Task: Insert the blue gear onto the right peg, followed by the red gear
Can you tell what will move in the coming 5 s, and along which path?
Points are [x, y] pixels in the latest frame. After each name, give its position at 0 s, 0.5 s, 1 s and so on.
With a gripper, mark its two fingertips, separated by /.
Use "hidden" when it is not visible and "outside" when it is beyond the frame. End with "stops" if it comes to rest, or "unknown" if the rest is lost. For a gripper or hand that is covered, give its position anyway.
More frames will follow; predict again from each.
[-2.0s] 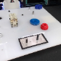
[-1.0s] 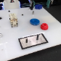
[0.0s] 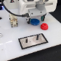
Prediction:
blue gear: [35, 22] [36, 21] [37, 20] [38, 19] [39, 18] [41, 21] [42, 27] [41, 33] [40, 33] [39, 33] [39, 33]
gripper: [22, 26]/[35, 24] [22, 26]/[36, 25] [24, 26]/[34, 25] [26, 22]/[35, 21] [26, 20]/[37, 20] [27, 22]/[39, 21] [26, 30]/[40, 29] [24, 38]/[37, 36] [23, 38]/[36, 37] [22, 37]/[35, 36] [22, 38]/[35, 37]

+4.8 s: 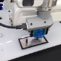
blue gear: [39, 33] [39, 33] [39, 36] [38, 38] [38, 39] [38, 39] stops
gripper: [22, 38]/[35, 37] [22, 37]/[36, 36] [21, 40]/[35, 39] [21, 45]/[34, 44] [21, 45]/[34, 44] [19, 38]/[39, 36] [24, 30]/[42, 28] [30, 26]/[47, 25] [32, 29]/[47, 27] [31, 33]/[46, 31] [33, 32]/[44, 31]

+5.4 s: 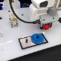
red gear: [46, 26] [49, 23] [49, 21] [44, 24] [42, 28] [41, 31] [40, 33] [39, 34] [39, 34] [38, 37] [38, 37]
gripper: [36, 32]/[43, 31] [39, 26]/[47, 25] [38, 25]/[46, 24] [30, 27]/[39, 26] [27, 33]/[36, 32] [24, 39]/[34, 38] [24, 39]/[33, 38] [25, 37]/[34, 36] [23, 39]/[33, 38] [23, 43]/[32, 42] [23, 42]/[33, 41]

